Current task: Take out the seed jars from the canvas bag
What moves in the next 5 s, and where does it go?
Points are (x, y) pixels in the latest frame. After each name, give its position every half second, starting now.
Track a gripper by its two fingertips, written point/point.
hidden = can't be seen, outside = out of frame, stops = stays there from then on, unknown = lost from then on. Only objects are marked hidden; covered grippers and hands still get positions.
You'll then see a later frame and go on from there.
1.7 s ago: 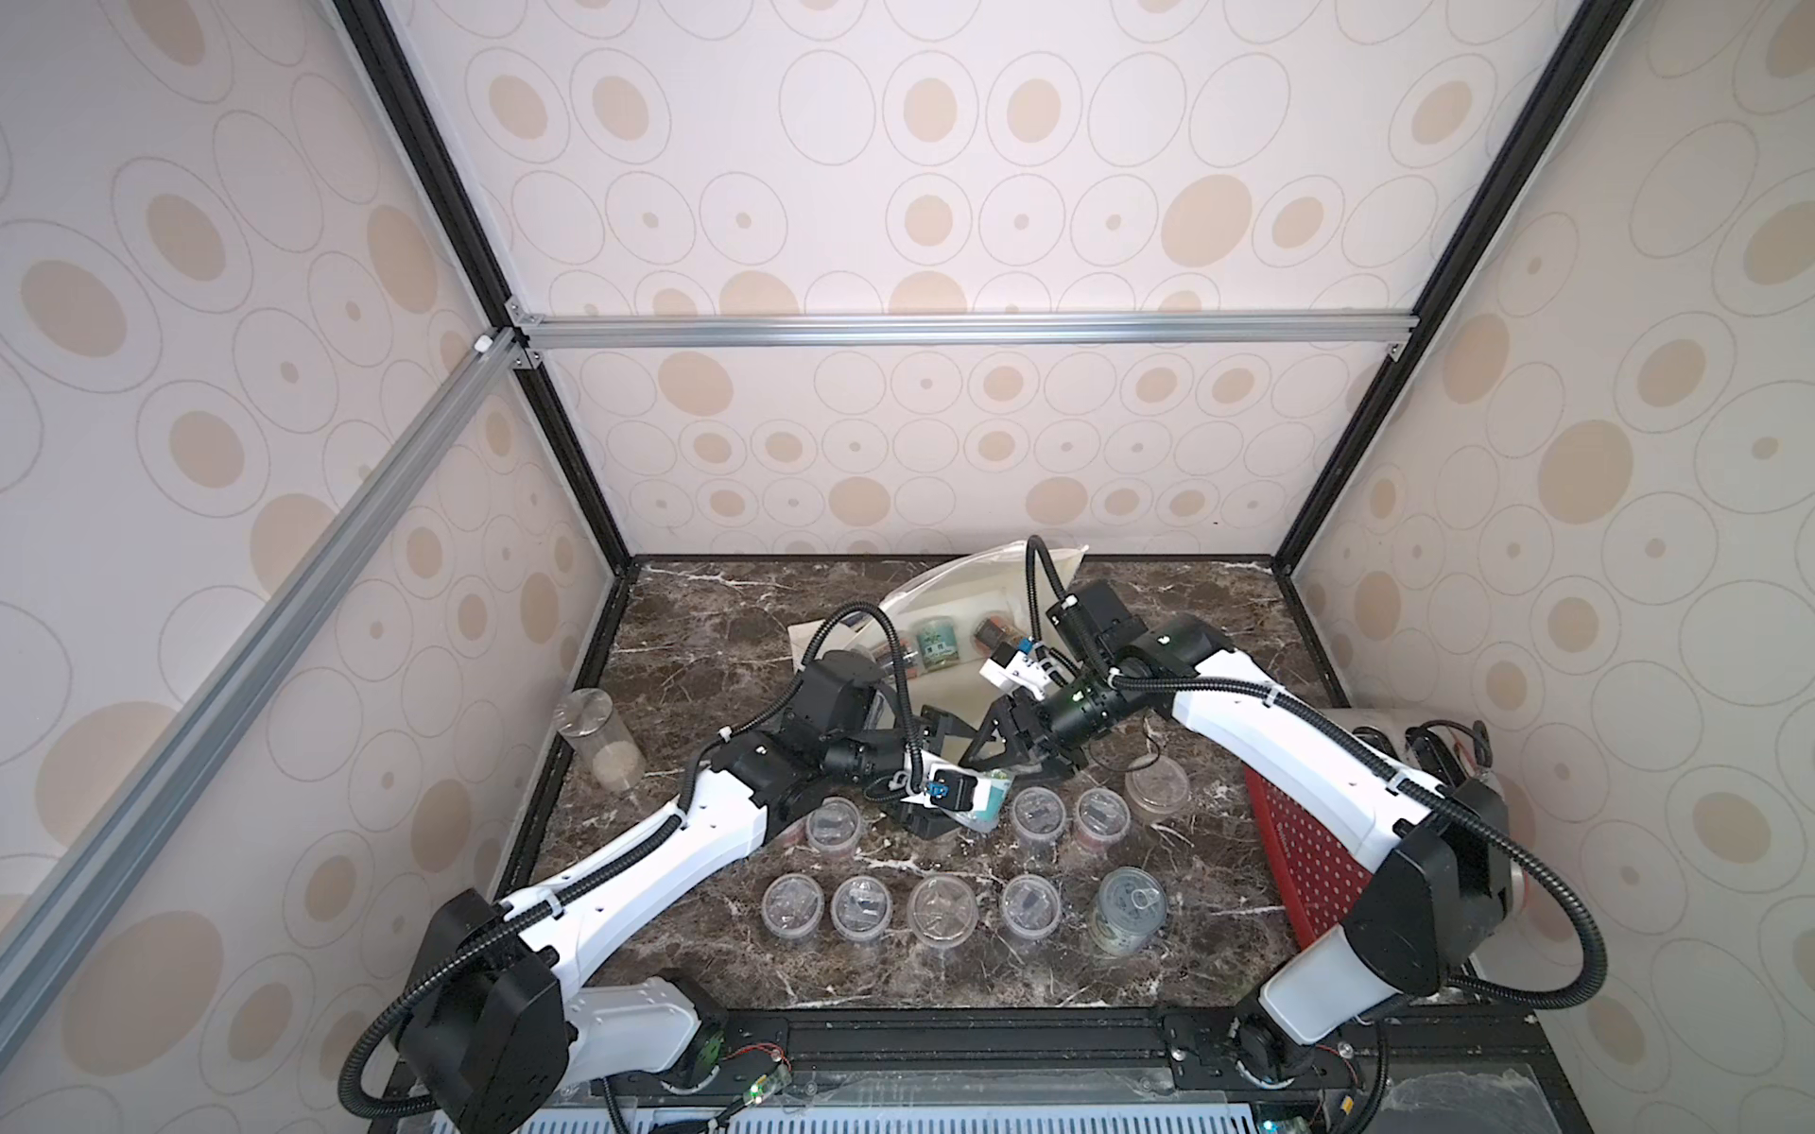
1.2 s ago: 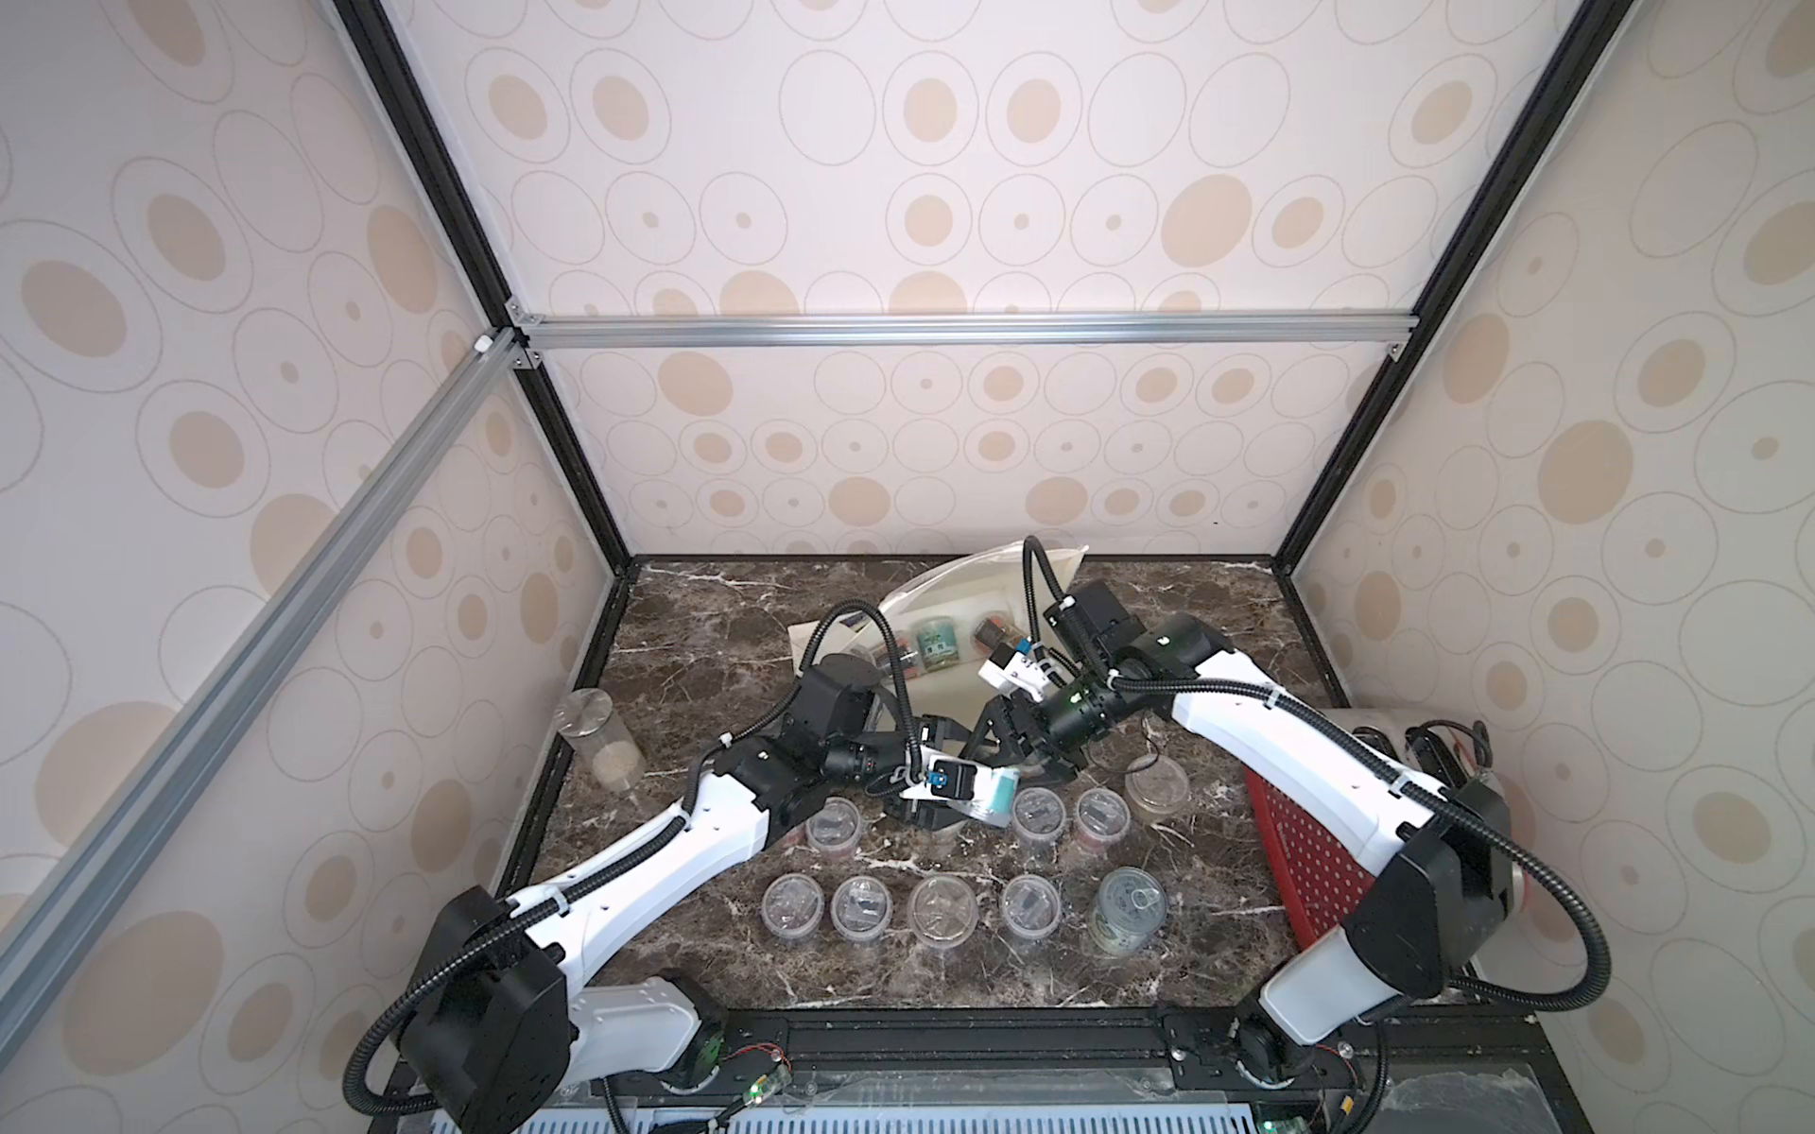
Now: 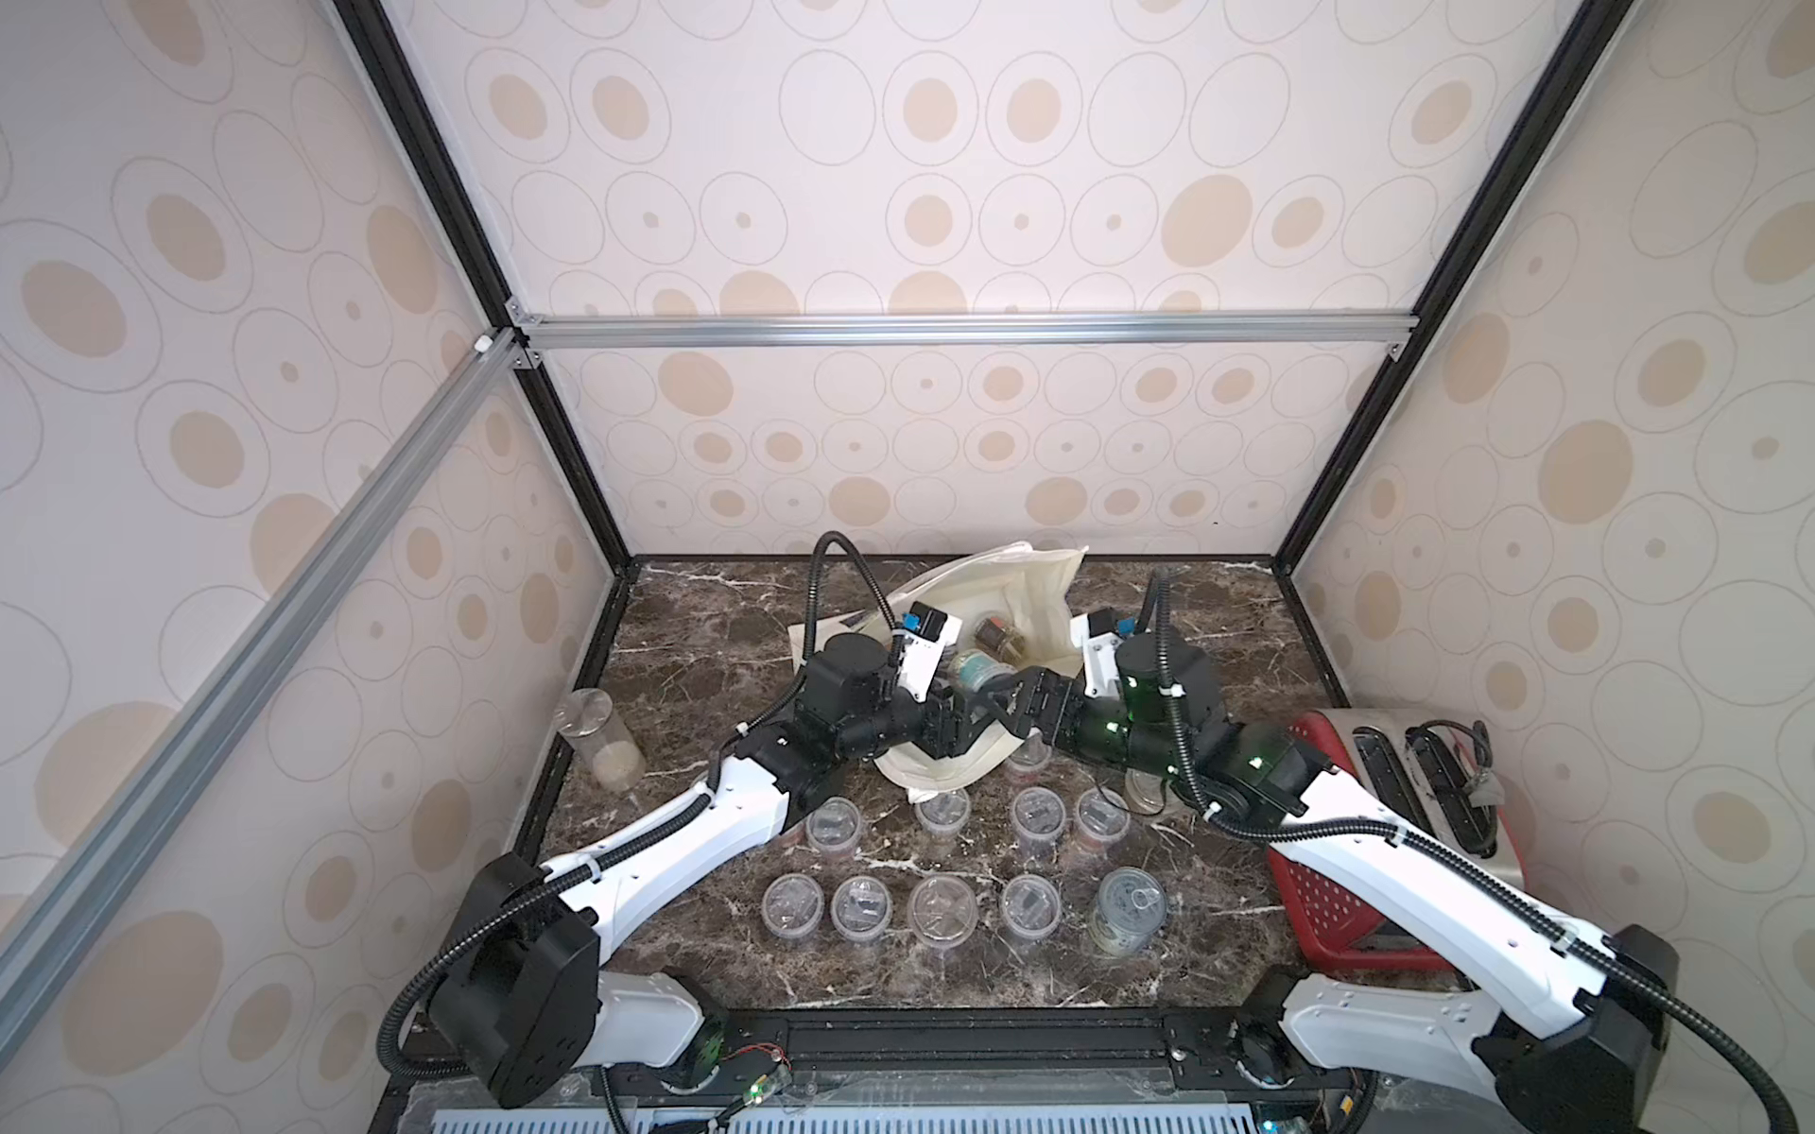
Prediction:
seed jar with teal label: (981, 680) (988, 685) (1011, 693) (1104, 730) (1195, 781) (1207, 798) (1212, 815) (1198, 847) stops
left gripper: (978, 689)/(990, 720) (980, 689)/(996, 728) (975, 684)/(1005, 729) (949, 679)/(996, 712) (929, 687)/(970, 702) (915, 693)/(955, 703) (904, 697)/(946, 705) (891, 688)/(924, 692) (883, 686)/(910, 691) (870, 691)/(894, 692) (853, 704)/(876, 697)
right gripper: (981, 683)/(998, 723) (981, 679)/(997, 720) (994, 675)/(1012, 717) (1080, 703)/(1106, 747) (1177, 750)/(1205, 798) (1185, 764)/(1223, 813) (1194, 781)/(1229, 830) (1179, 817)/(1217, 861) (1167, 768)/(1187, 802) (1028, 711)/(1038, 750) (895, 708)/(909, 748)

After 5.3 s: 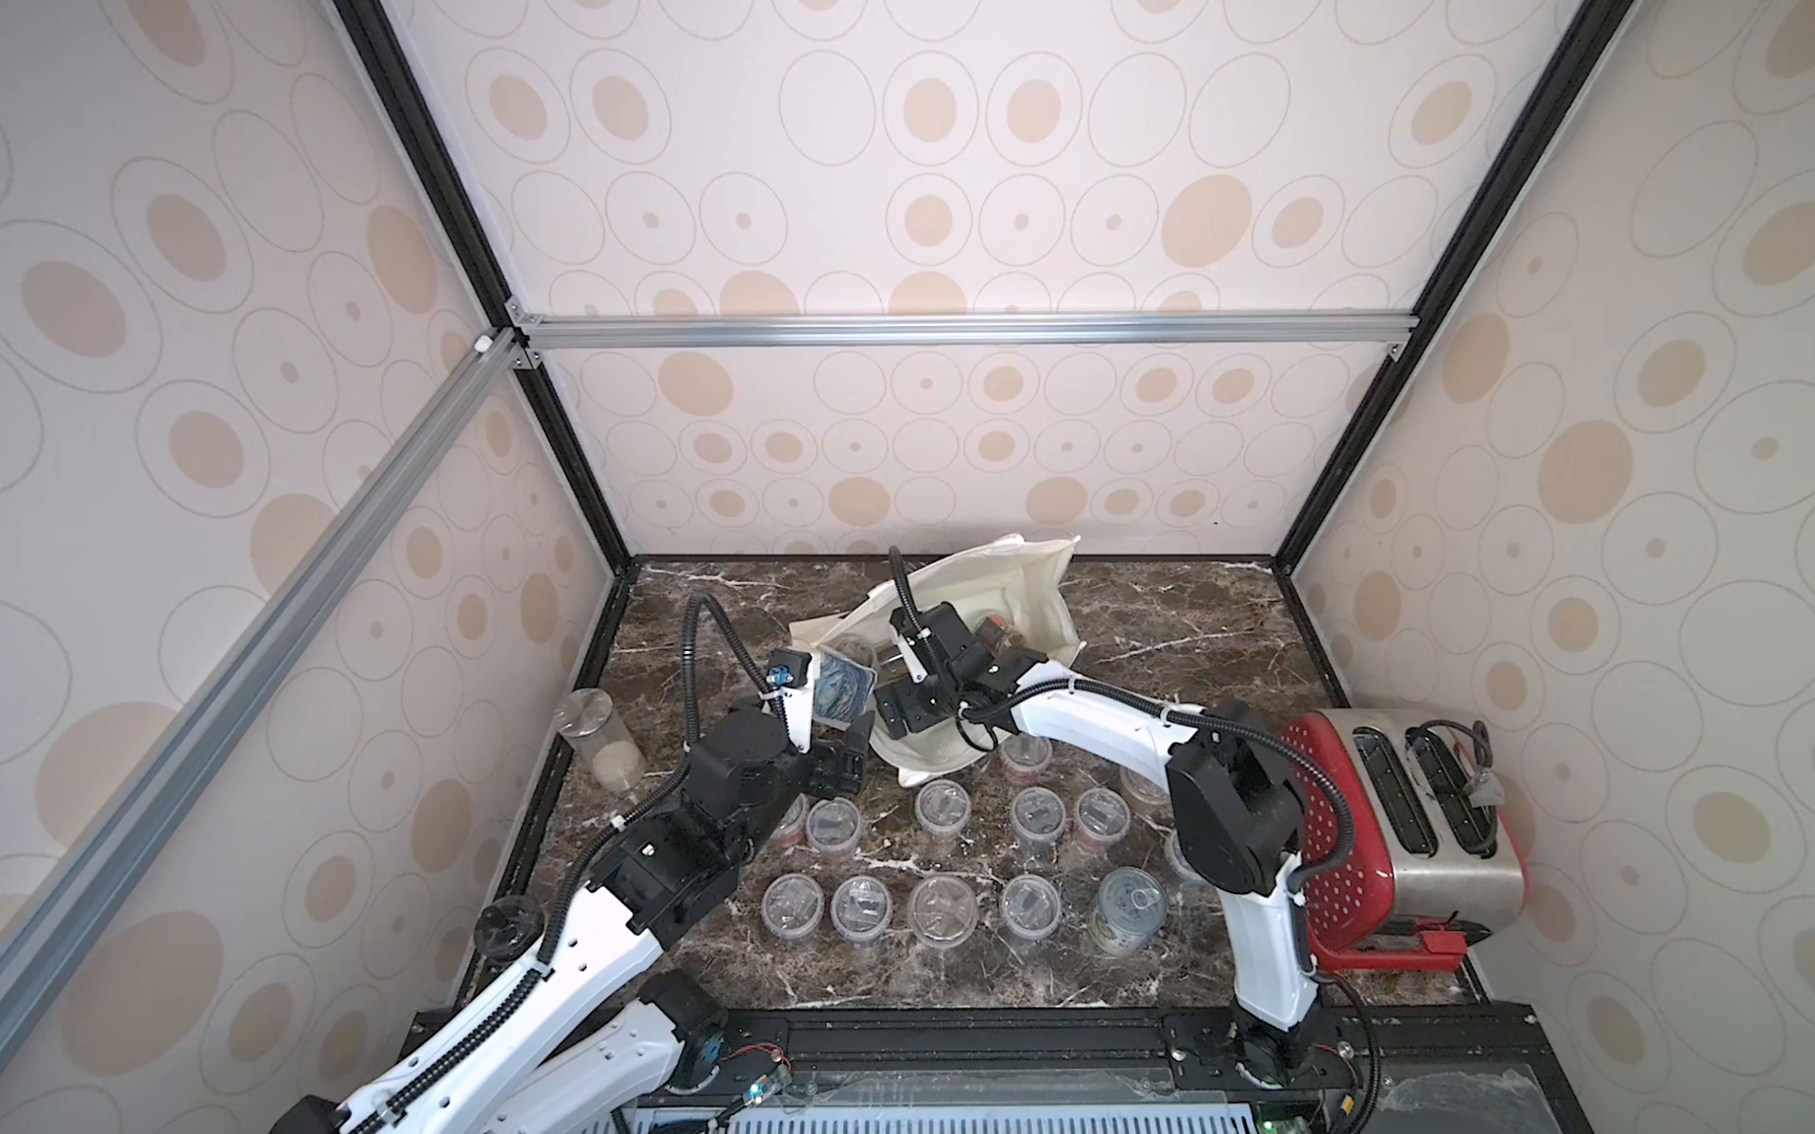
cream canvas bag: (944, 655) (936, 633) (933, 624) (931, 631) (923, 632) (919, 632) (919, 632) (922, 635) (919, 624) (921, 613) (922, 607)
seed jar with red label: hidden hidden hidden hidden hidden hidden hidden hidden (902, 638) (911, 666) (916, 725)
left gripper: (848, 714)/(871, 709) (856, 737)/(873, 749) (870, 720)/(884, 740) (853, 707)/(867, 729) (839, 720)/(858, 742) (839, 727)/(859, 752) (842, 729)/(862, 754) (842, 729)/(859, 751) (851, 680)/(868, 706) (869, 631)/(877, 658) (881, 614)/(882, 643)
right gripper: (876, 697)/(893, 734) (866, 681)/(887, 714) (864, 677)/(887, 710) (865, 680)/(888, 714) (860, 665)/(883, 696) (857, 667)/(880, 699) (862, 669)/(882, 700) (874, 666)/(893, 700) (888, 644)/(916, 672) (893, 675)/(930, 683) (896, 734)/(941, 725)

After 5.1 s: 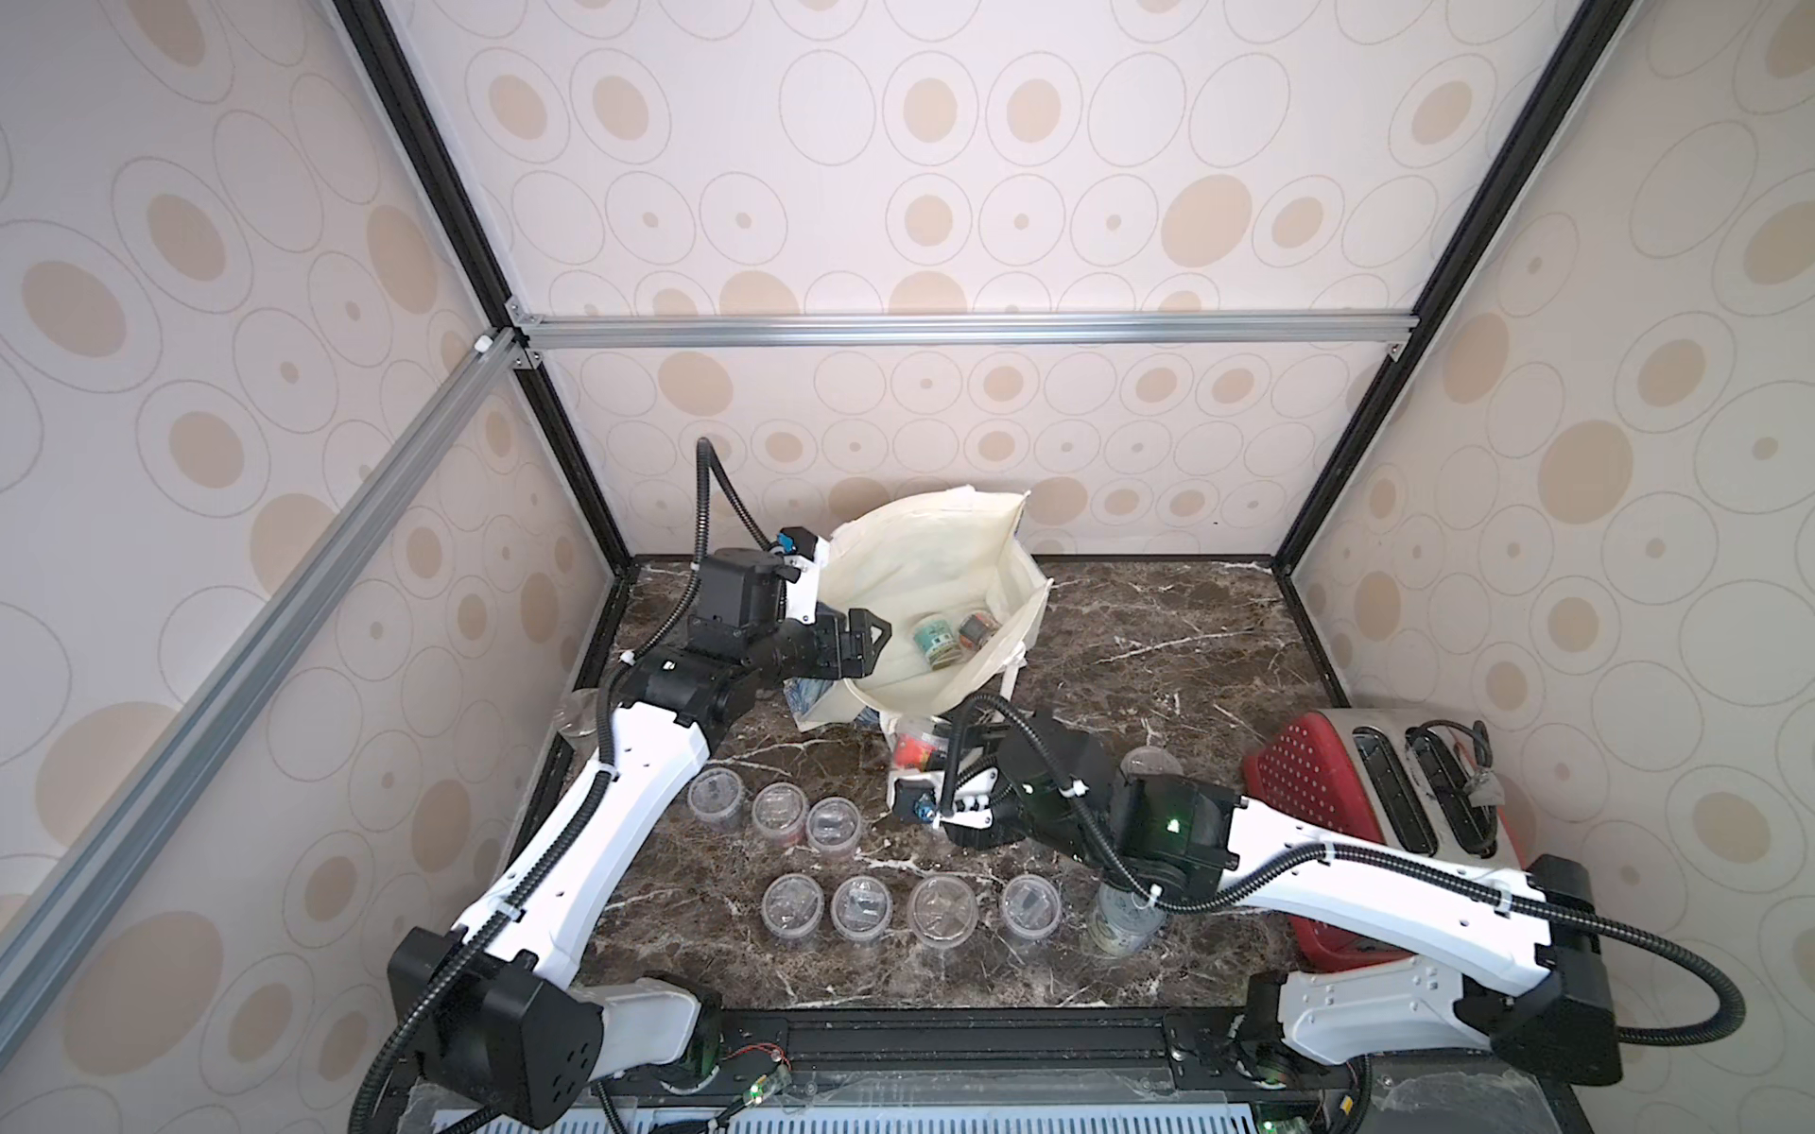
seed jar with red label: (916, 746) (930, 785) (905, 814) (893, 809) (898, 794) (916, 775) (899, 793) (894, 801) stops
left gripper: (882, 621)/(882, 649) (896, 717)/(888, 740) (893, 723)/(890, 746) (888, 708)/(883, 733) (877, 703)/(875, 729) (870, 704)/(867, 732) (868, 708)/(865, 734) (866, 709)/(863, 734) (863, 694)/(859, 721) (860, 675)/(855, 705) (857, 656)/(852, 689)
right gripper: (896, 754)/(942, 743) (910, 791)/(956, 768) (885, 819)/(927, 797) (873, 807)/(917, 786) (877, 787)/(918, 761) (898, 773)/(942, 747) (878, 781)/(918, 753) (876, 787)/(915, 759) (885, 747)/(922, 738) (897, 696)/(930, 710) (908, 645)/(937, 683)

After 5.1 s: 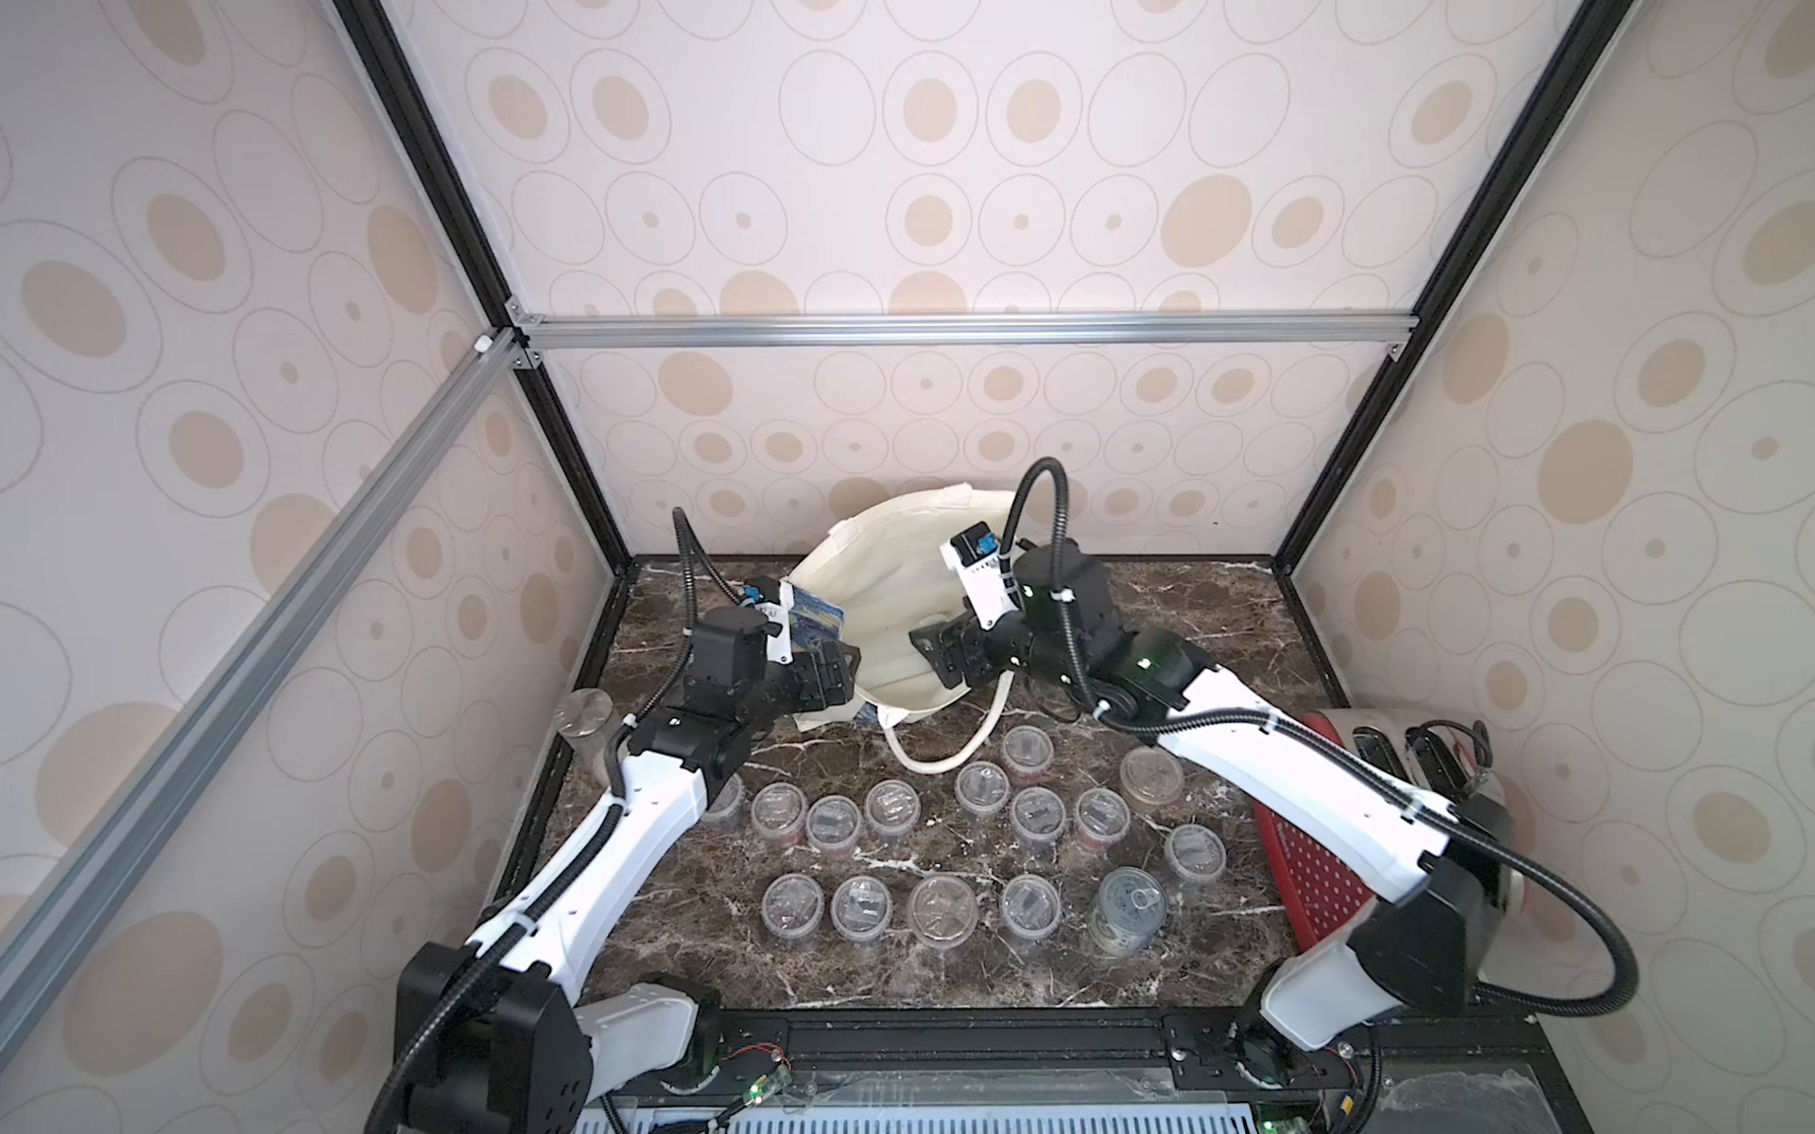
left gripper: (856, 652)/(851, 686) (856, 681)/(850, 718) (853, 709)/(846, 749) (851, 731)/(842, 773) (849, 729)/(841, 771) (842, 729)/(837, 768) (846, 683)/(838, 725) (853, 662)/(842, 704) (855, 675)/(846, 716) (858, 687)/(849, 727) (857, 699)/(851, 738)
right gripper: (910, 635)/(939, 678) (896, 640)/(920, 680) (884, 648)/(904, 685) (876, 653)/(893, 687) (888, 644)/(905, 679) (888, 649)/(905, 686) (877, 610)/(899, 646) (874, 600)/(897, 637) (874, 614)/(893, 651) (874, 627)/(889, 664) (874, 639)/(888, 676)

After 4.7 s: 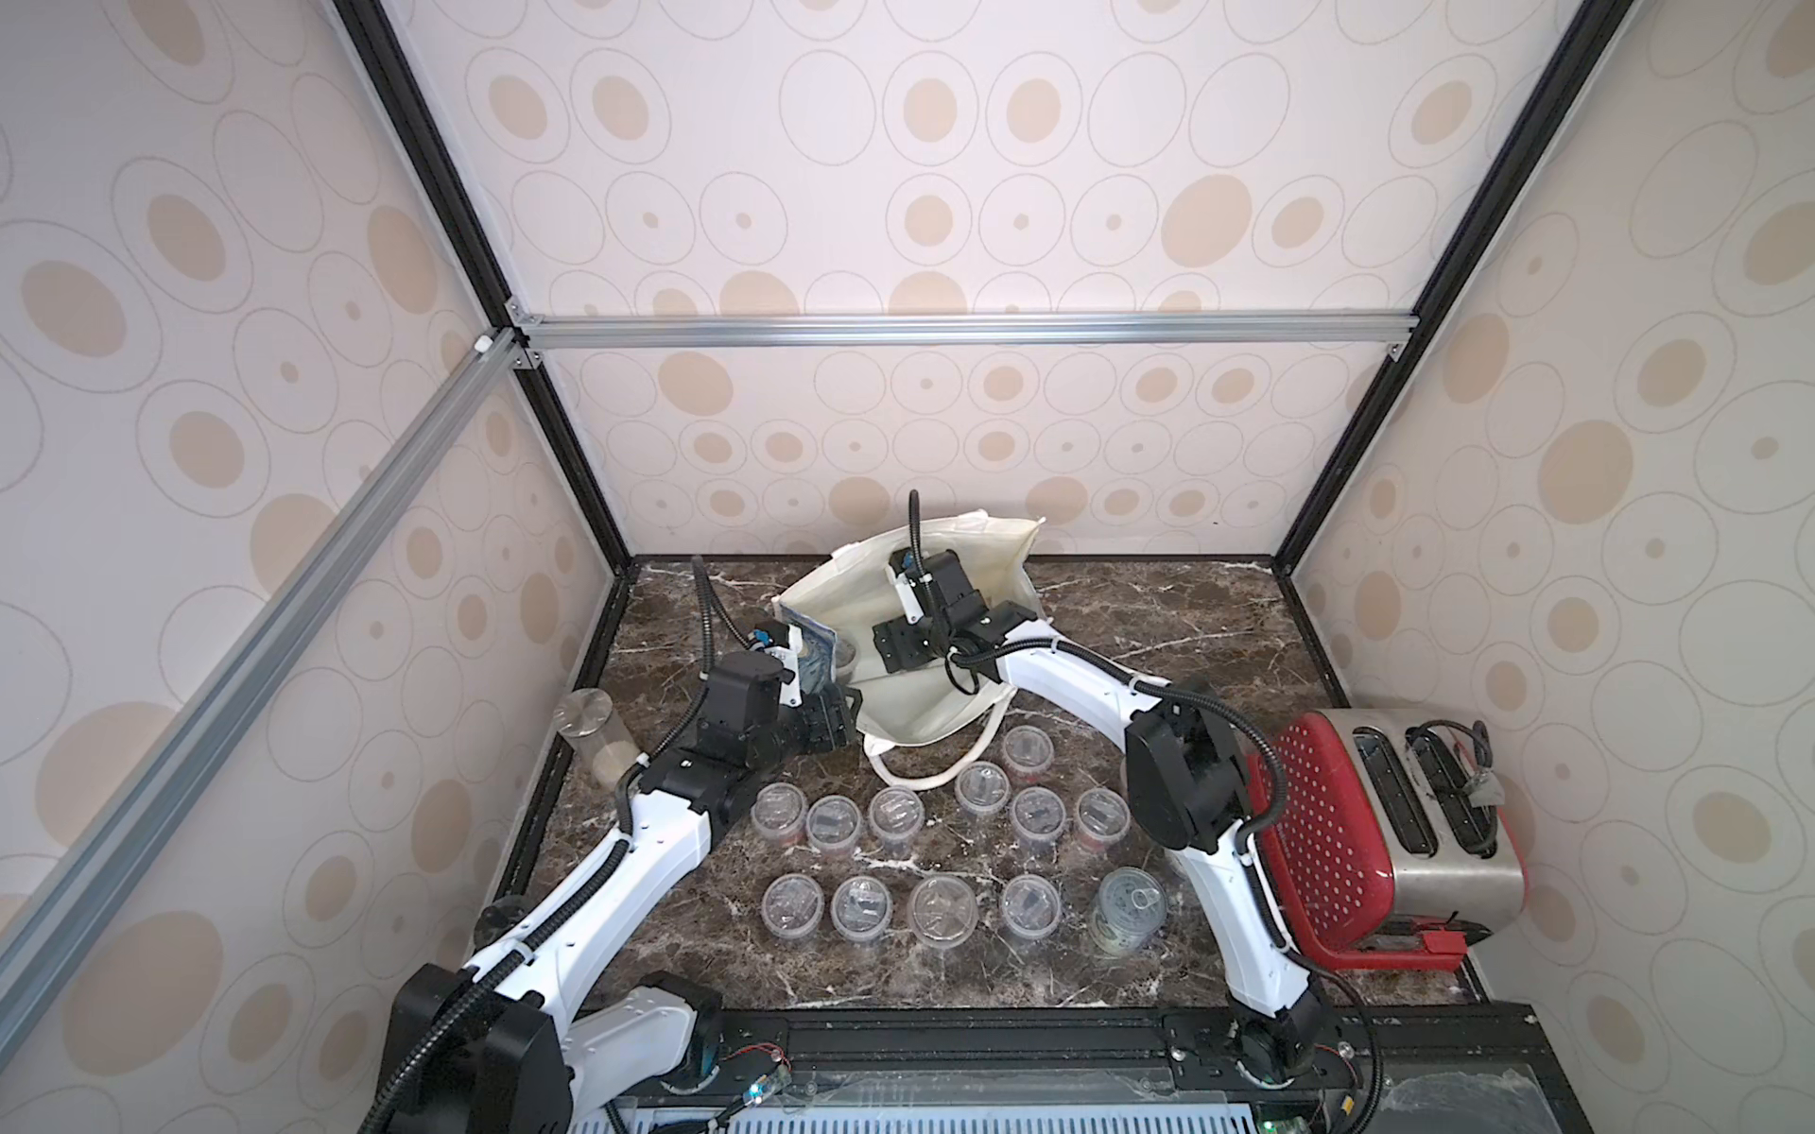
seed jar with green label: hidden hidden hidden (902, 641) (904, 639) (905, 636) (905, 622) (907, 601) (904, 661) (887, 759) (859, 785)
left gripper: (859, 692)/(851, 731) (858, 703)/(852, 742) (859, 708)/(854, 747) (859, 707)/(854, 748) (859, 706)/(854, 748) (859, 706)/(854, 748) (866, 691)/(857, 735) (877, 667)/(863, 712) (882, 661)/(858, 713) (863, 721)/(848, 775) (853, 763)/(847, 816)
right gripper: (874, 632)/(888, 669) (877, 638)/(890, 675) (891, 637)/(900, 674) (891, 626)/(905, 661) (888, 627)/(901, 662) (889, 632)/(901, 669) (890, 627)/(910, 650) (890, 619)/(925, 619) (885, 683)/(925, 668) (867, 780)/(905, 758) (850, 810)/(880, 784)

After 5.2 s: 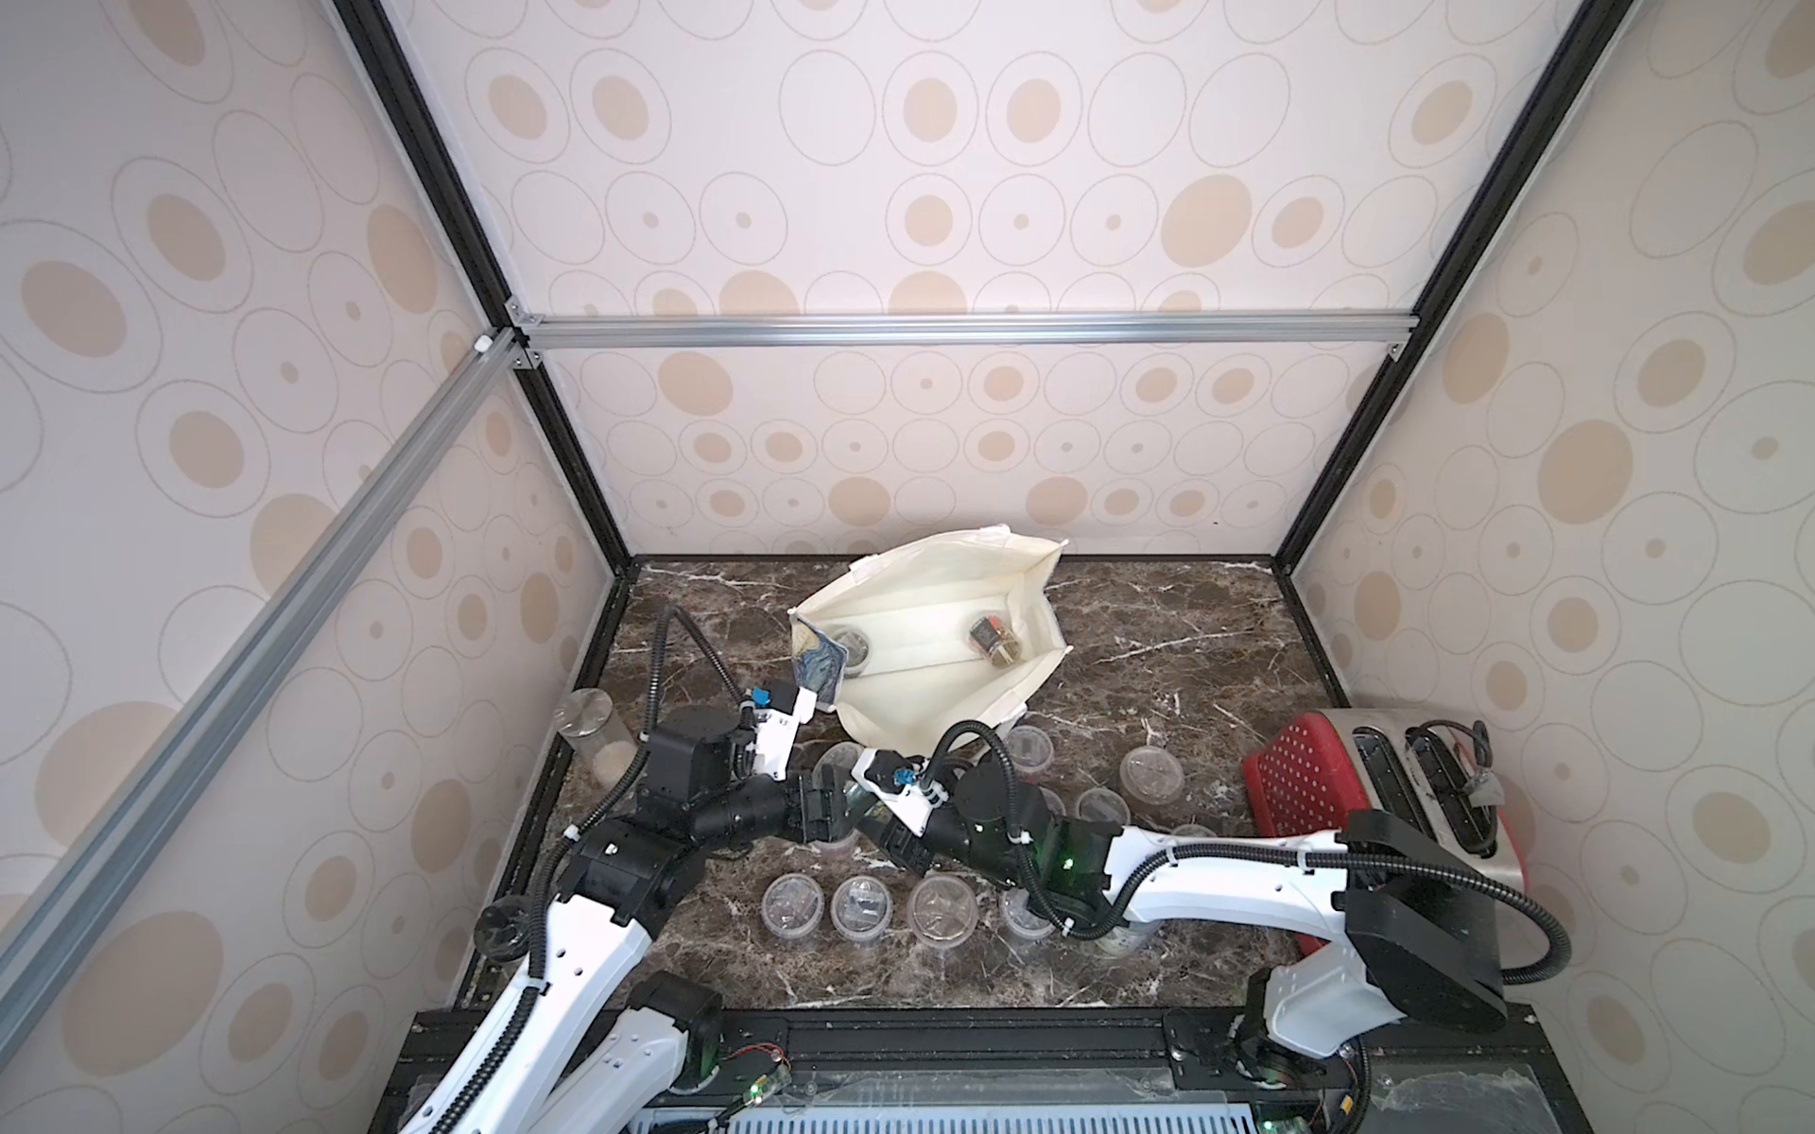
seed jar with green label: (848, 780) (834, 774) (774, 759) (749, 748) hidden hidden hidden (763, 740) hidden hidden hidden
left gripper: (854, 765)/(848, 819) (842, 760)/(837, 814) (789, 745)/(797, 793) (761, 725)/(781, 763) (770, 708)/(792, 731) (793, 689)/(803, 720) (816, 671)/(814, 709) (828, 679)/(820, 719) (823, 719)/(815, 756) (806, 735)/(799, 775) (803, 740)/(794, 780)
right gripper: (845, 808)/(871, 780) (831, 814)/(856, 777) (824, 814)/(859, 782) (854, 802)/(896, 771) (883, 766)/(928, 743) (869, 718)/(897, 720) (855, 669)/(865, 696) (839, 643)/(839, 682) (829, 643)/(828, 682) (839, 642)/(838, 679) (825, 632)/(828, 669)

